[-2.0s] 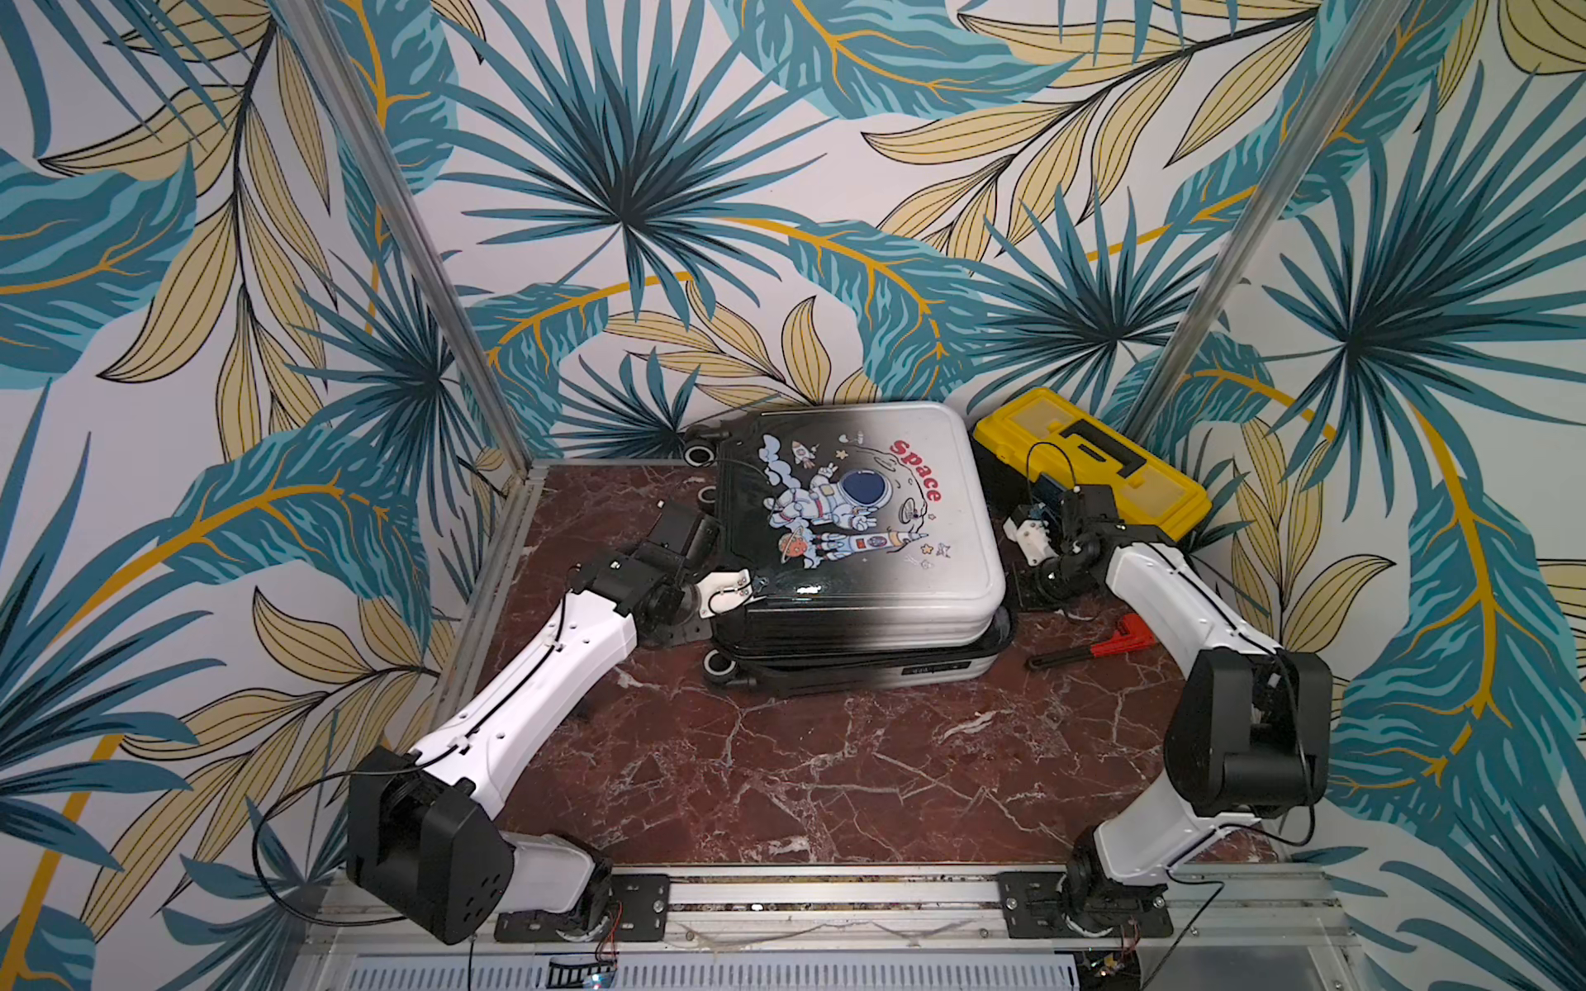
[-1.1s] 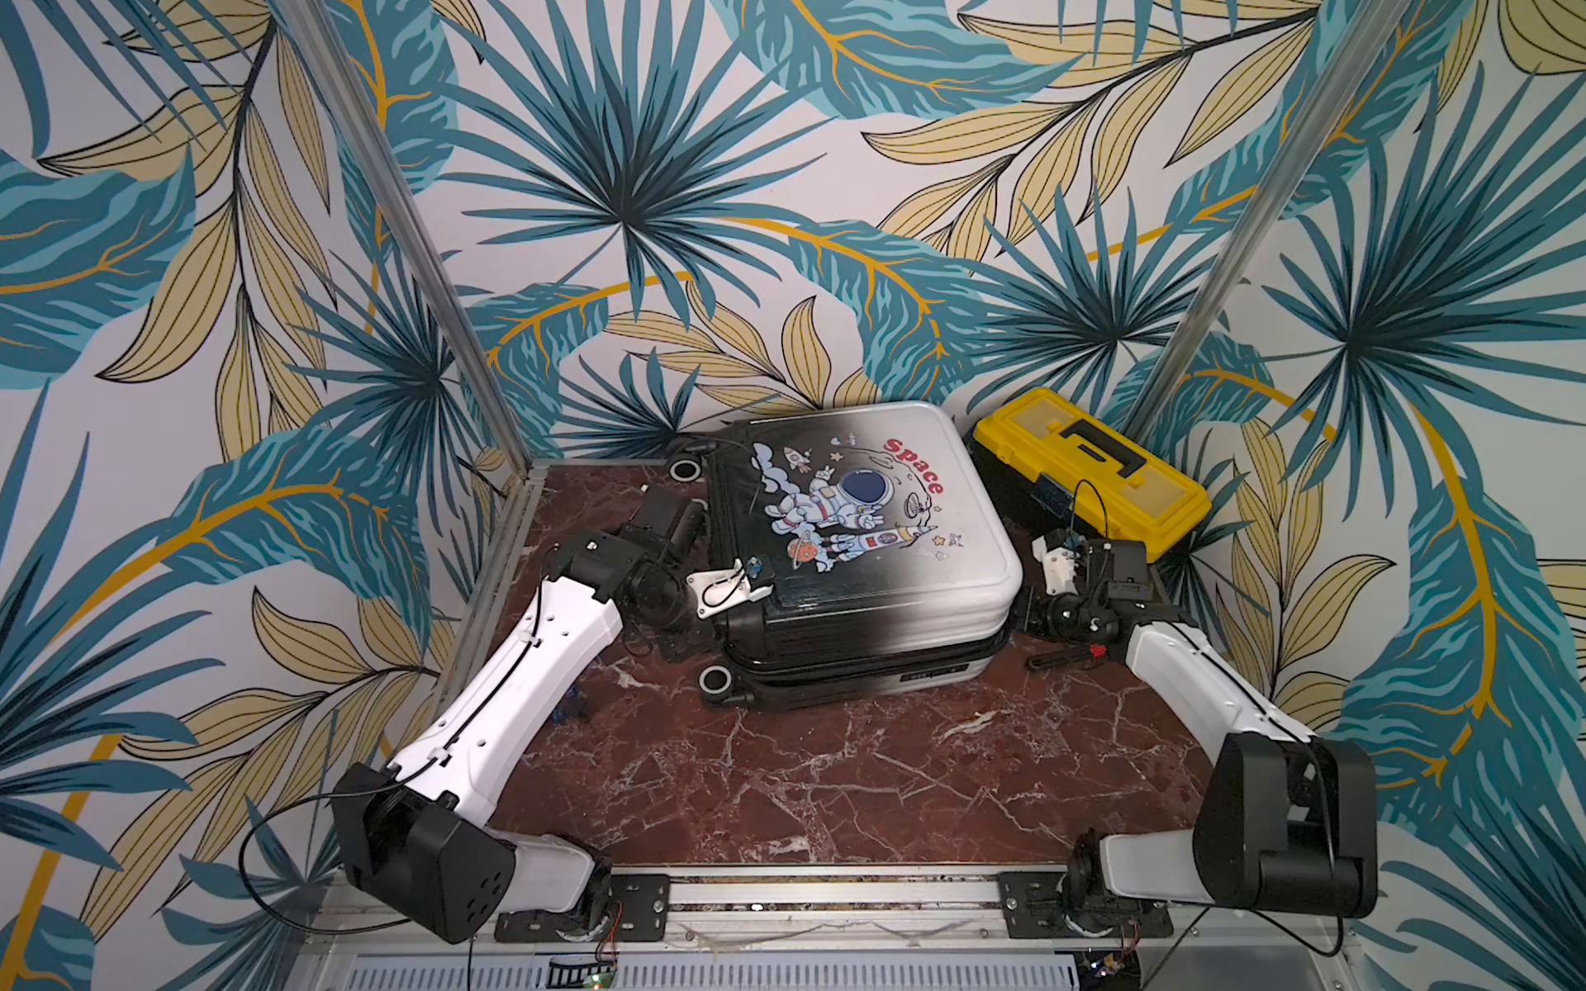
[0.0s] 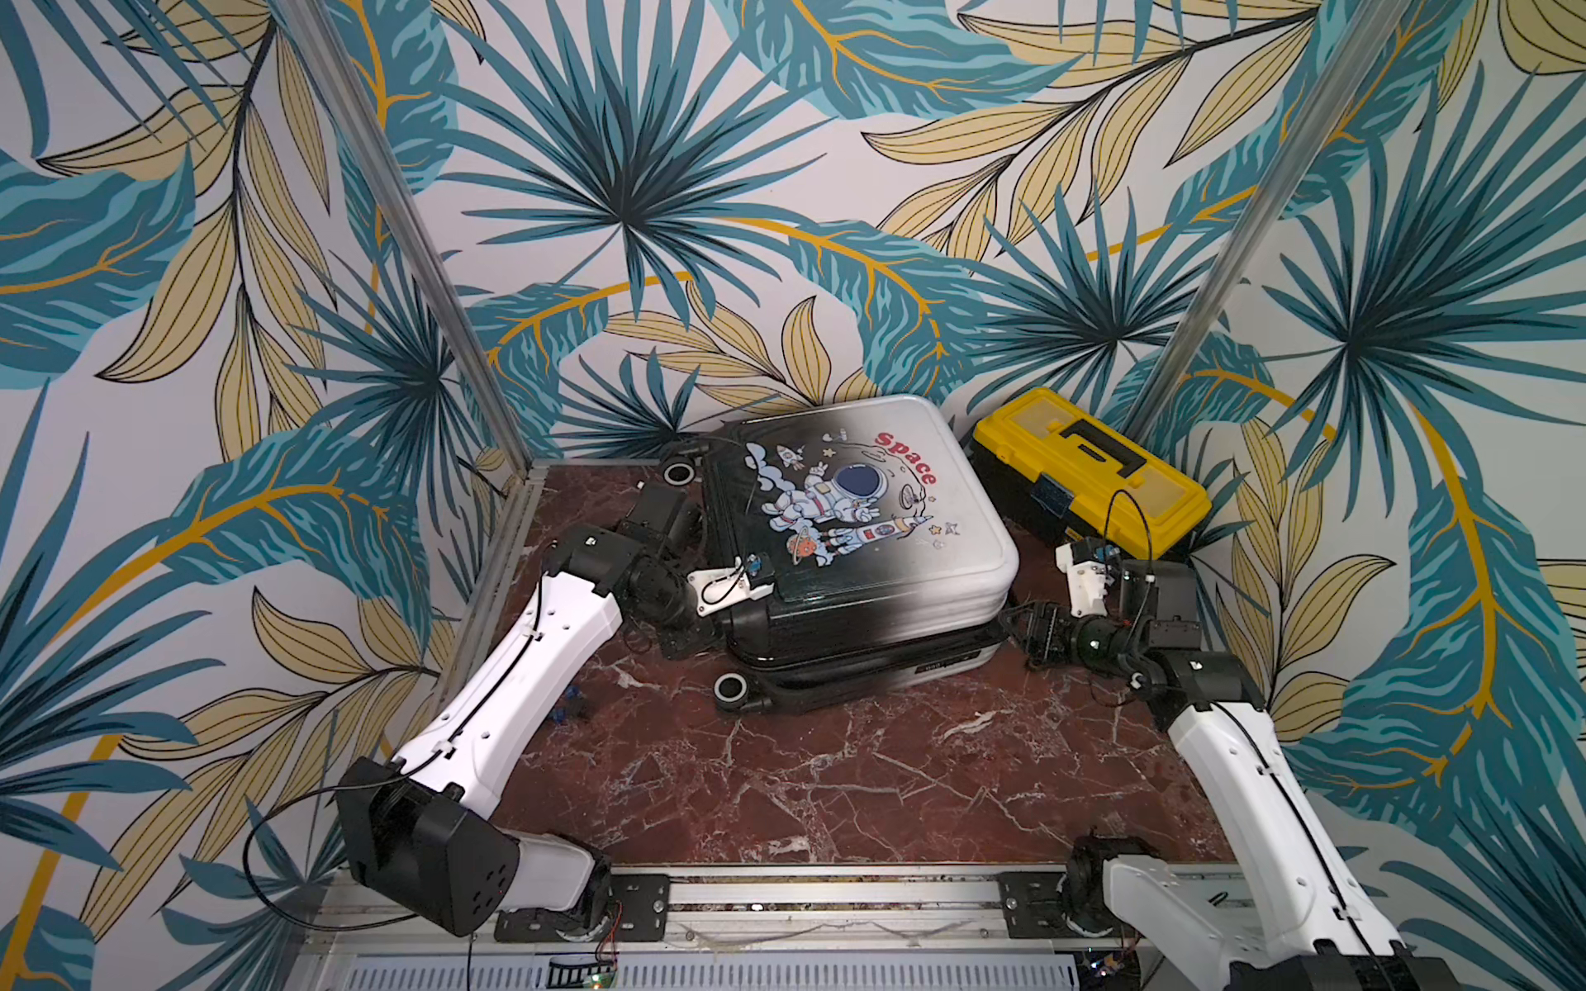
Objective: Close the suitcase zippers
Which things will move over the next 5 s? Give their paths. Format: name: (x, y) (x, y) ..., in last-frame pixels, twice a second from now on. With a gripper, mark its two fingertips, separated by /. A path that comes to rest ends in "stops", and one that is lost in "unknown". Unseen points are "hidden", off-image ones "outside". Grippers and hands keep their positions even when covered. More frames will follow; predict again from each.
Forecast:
right gripper: (1001, 627)/(1001, 617) (1061, 590)/(1058, 562) (1031, 597)/(1030, 582) (1007, 609)/(1007, 599) (999, 607)/(999, 597) (995, 594)/(995, 584) (991, 590)/(991, 580) (991, 587)/(991, 577) (991, 585)/(991, 575) (991, 583)/(992, 573) (991, 600)/(994, 590)

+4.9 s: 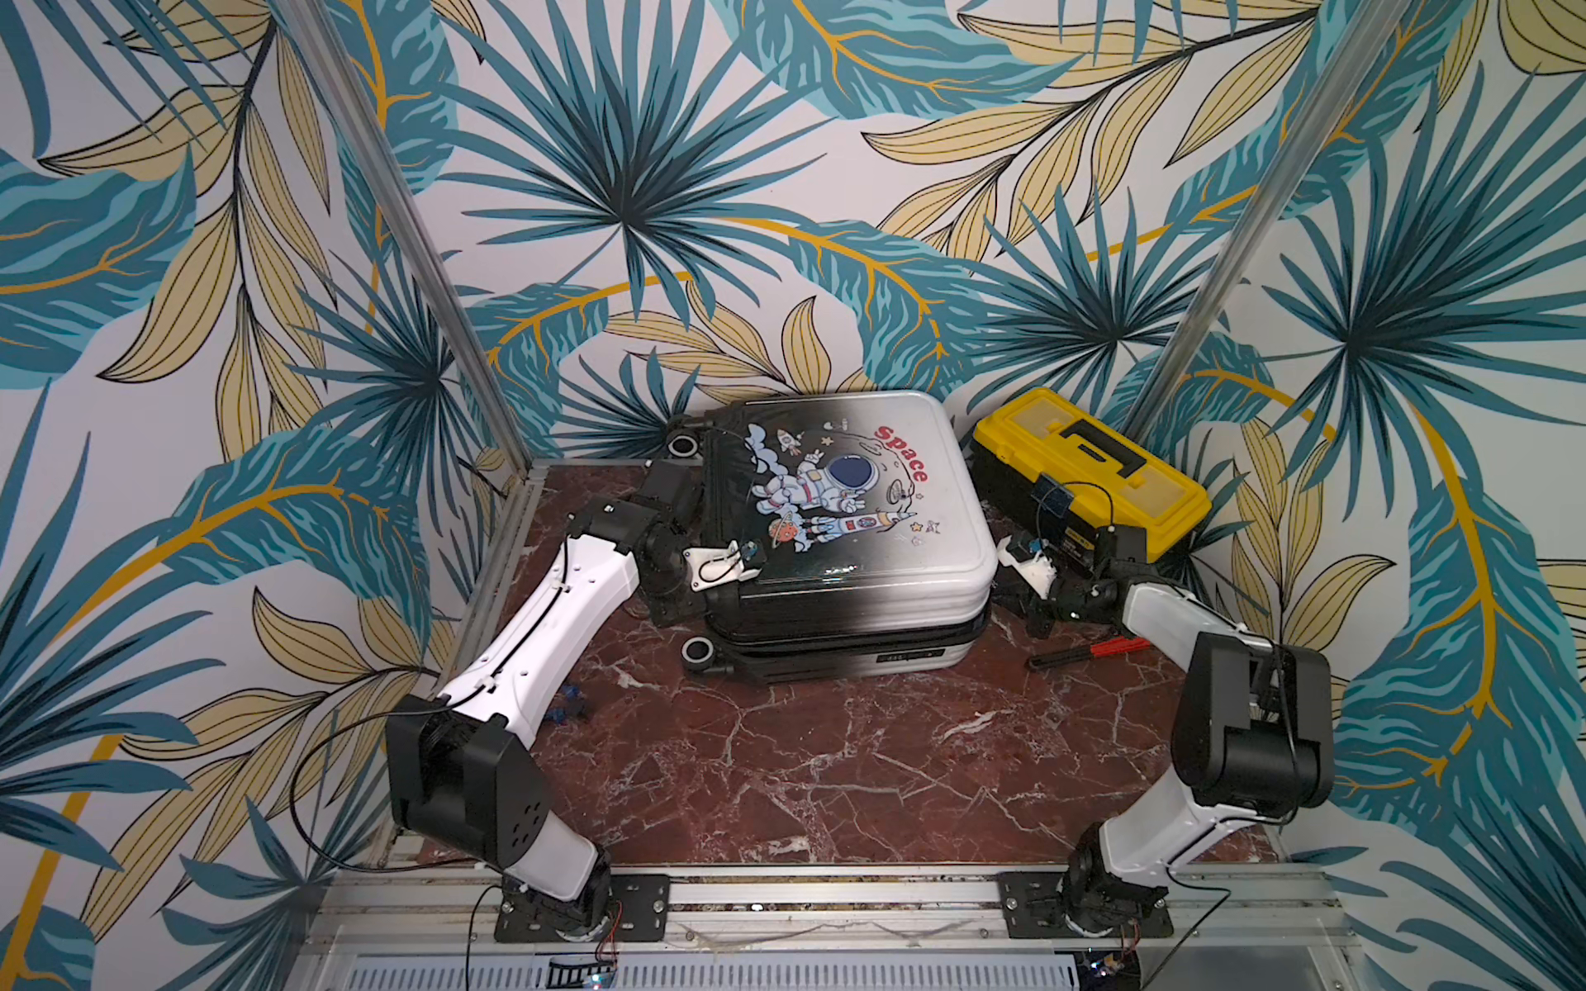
astronaut print suitcase: (842, 535) (842, 535) (845, 535) (847, 537) (850, 540) (856, 543) (864, 543) (872, 543) stops
left gripper: (714, 622)/(706, 607) (719, 622)/(711, 607) (725, 626)/(717, 611) (724, 627)/(717, 612) (725, 627)/(718, 612) (733, 634)/(726, 620) (752, 653)/(743, 641) (771, 671)/(761, 661) (797, 684)/(787, 674) (787, 668)/(798, 648) (726, 593)/(752, 567)
right gripper: (991, 595)/(994, 585) (989, 622)/(994, 612) (976, 651)/(981, 641) (970, 666)/(975, 657) (948, 684)/(954, 672) (908, 700)/(916, 686) (849, 711)/(858, 699) (790, 721)/(800, 711) (819, 709)/(829, 700) (848, 713)/(867, 701) (888, 702)/(916, 687)

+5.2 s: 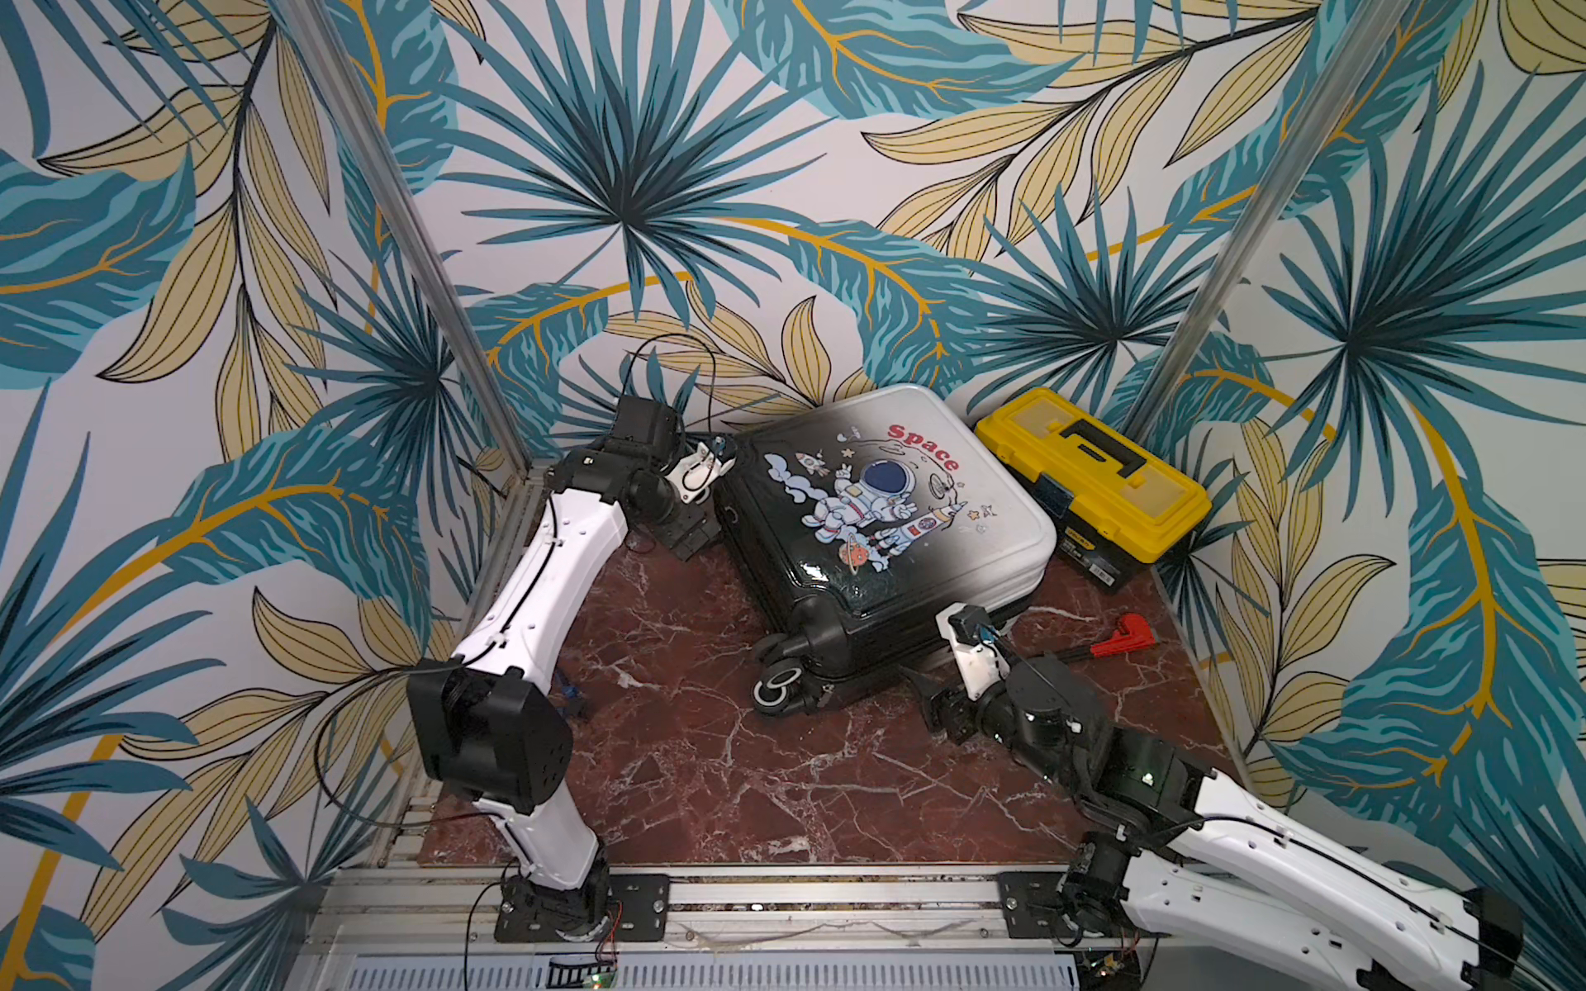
astronaut print suitcase: (880, 540) (880, 540) (872, 543) (864, 545) (854, 546) (838, 538) (821, 529) (817, 524) (815, 519) (816, 511) (818, 505)
left gripper: (694, 552)/(721, 528) (684, 515)/(714, 493) (678, 531)/(707, 508) (672, 547)/(700, 523) (672, 568)/(697, 543) (700, 609)/(715, 585) (728, 651)/(733, 626) (706, 640)/(710, 617) (678, 617)/(684, 595) (678, 595)/(683, 575) (683, 584)/(689, 564)
right gripper: (907, 691)/(937, 676) (922, 681)/(952, 666) (931, 657)/(953, 643) (940, 632)/(955, 619) (944, 602)/(954, 589) (933, 552)/(943, 538) (922, 503)/(932, 486) (950, 546)/(957, 525) (977, 604)/(980, 582) (957, 619)/(962, 607) (948, 607)/(953, 597)

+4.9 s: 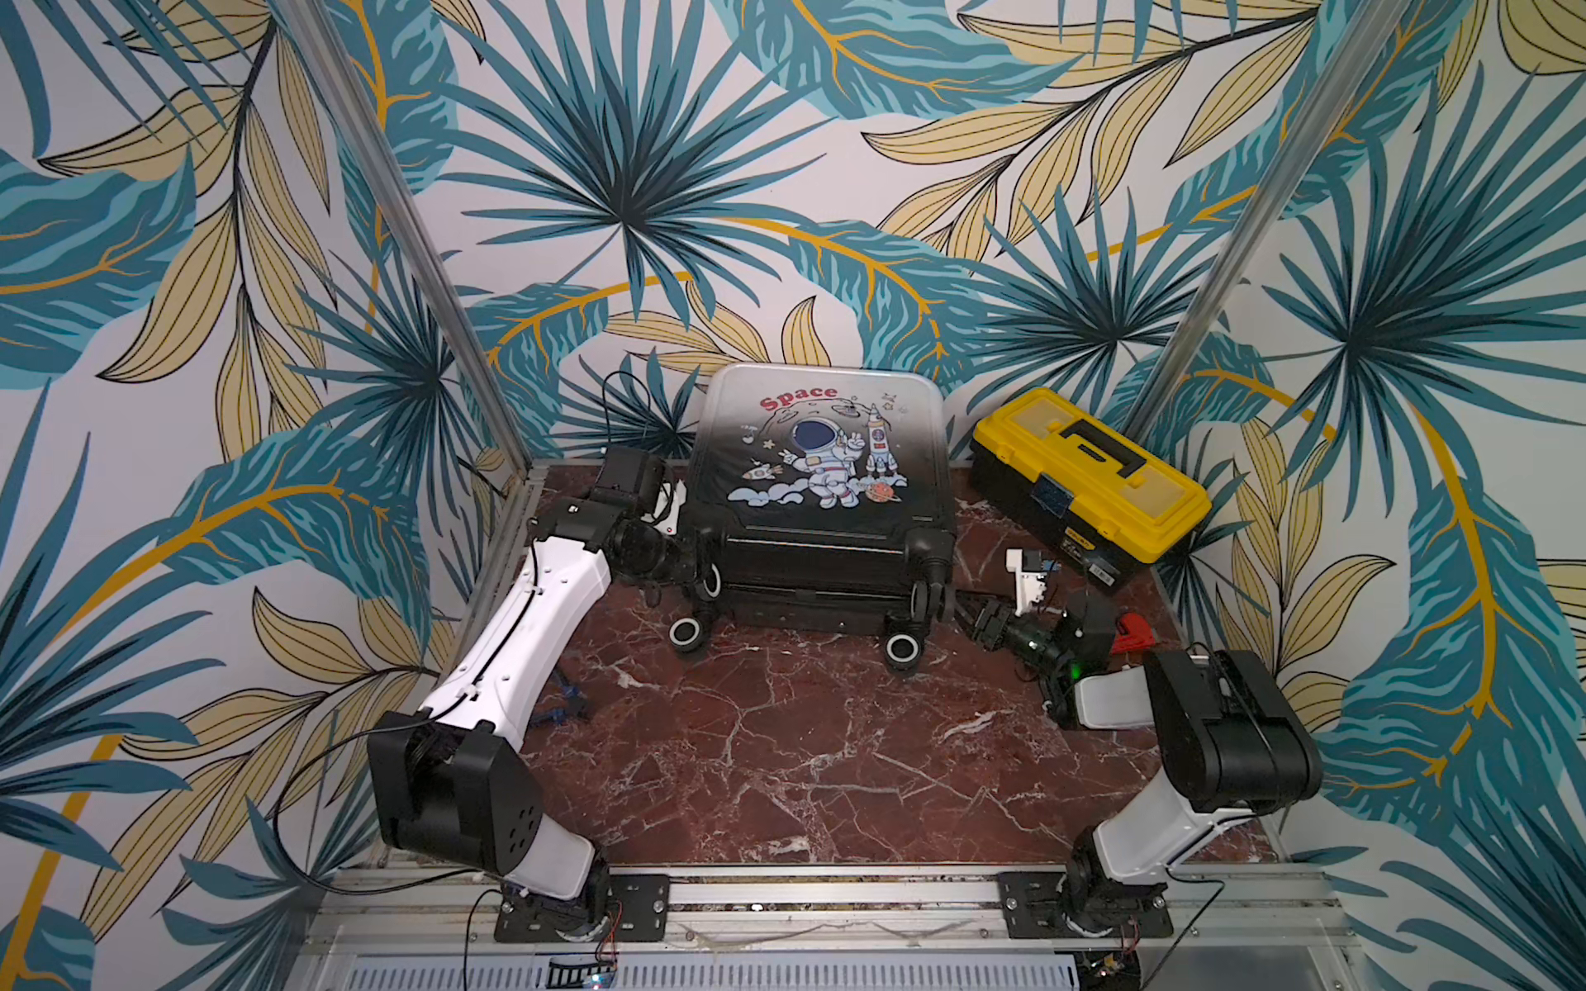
astronaut print suitcase: (818, 505) (818, 503) (818, 502) (818, 500) (818, 502) (822, 504) (832, 507) (842, 510) (867, 523) stops
left gripper: (684, 585)/(689, 565) (680, 581)/(687, 561) (678, 578)/(685, 558) (677, 575)/(684, 555) (675, 573)/(682, 553) (679, 575)/(686, 555) (691, 581)/(699, 561) (704, 587)/(711, 567) (731, 605)/(738, 585) stops
right gripper: (949, 607)/(954, 597) (945, 607)/(950, 597) (943, 608)/(948, 598) (942, 609)/(947, 600) (932, 631)/(940, 621) (916, 644)/(926, 634) (888, 643)/(898, 634) (860, 642)/(870, 634) (753, 657)/(761, 644) (850, 696)/(870, 679) (887, 664)/(902, 657)

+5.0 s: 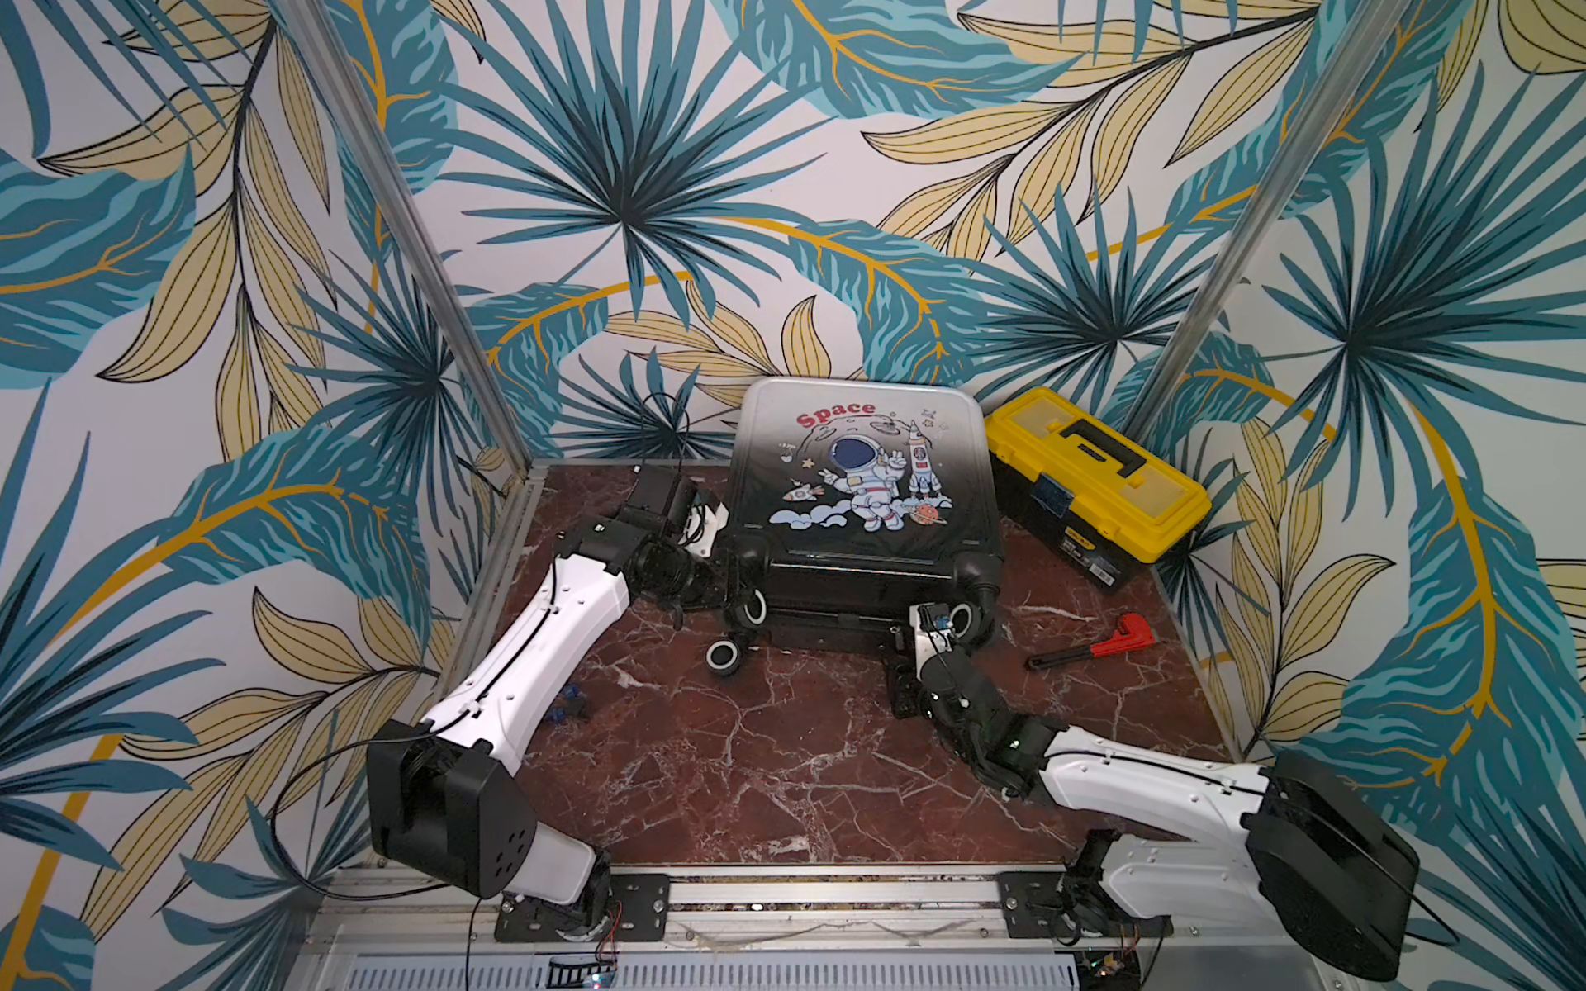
astronaut print suitcase: (862, 523) (861, 522) (856, 522) (845, 525) (834, 529) (825, 528) stops
left gripper: (719, 602)/(726, 582) (718, 601)/(725, 581) (712, 602)/(720, 583) (703, 609)/(710, 590) (693, 617)/(700, 597) (684, 614)/(691, 595) (679, 605)/(686, 585) (679, 600)/(686, 581) (677, 617)/(684, 597) (638, 593)/(658, 581) (599, 569)/(633, 565)
right gripper: (887, 664)/(902, 657) (884, 642)/(896, 637) (880, 642)/(892, 637) (874, 650)/(886, 644) (867, 658)/(880, 651) (852, 660)/(865, 653) (833, 653)/(846, 646) (818, 651)/(832, 642) (808, 696)/(830, 679) (875, 675)/(890, 655) (943, 654)/(951, 631)

